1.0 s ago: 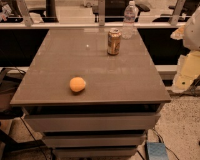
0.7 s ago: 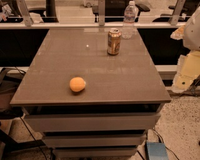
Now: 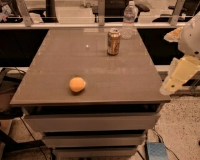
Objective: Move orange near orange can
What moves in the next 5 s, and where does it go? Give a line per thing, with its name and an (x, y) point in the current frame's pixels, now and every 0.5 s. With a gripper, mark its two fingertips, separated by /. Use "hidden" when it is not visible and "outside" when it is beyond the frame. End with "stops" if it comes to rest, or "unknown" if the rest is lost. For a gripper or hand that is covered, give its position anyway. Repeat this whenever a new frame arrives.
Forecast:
orange fruit: (77, 84) (77, 84) (77, 84) (77, 84) (77, 84) (77, 84) (77, 84) (78, 84) (80, 81) (90, 77) (96, 75)
robot gripper: (163, 92)/(165, 38) (145, 93)/(151, 39) (129, 93)/(138, 42) (114, 94)/(125, 45) (100, 94)/(112, 49) (86, 100)/(98, 57) (73, 106)/(84, 65) (72, 99)/(81, 71) (75, 89)/(80, 75) (85, 85)/(90, 71) (91, 83)/(96, 69)

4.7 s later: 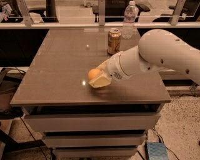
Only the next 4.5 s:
orange fruit: (96, 76) (97, 75) (106, 69) (120, 61) (125, 54) (126, 49) (124, 50) (124, 49) (125, 49) (125, 48)
robot gripper: (90, 83)/(95, 69) (91, 82)/(96, 69) (101, 76)/(106, 64) (114, 68)/(120, 56) (120, 60)/(126, 49) (121, 56)/(126, 45) (119, 55)/(125, 45) (119, 55)/(125, 45) (118, 57)/(128, 42) (116, 60)/(131, 38)

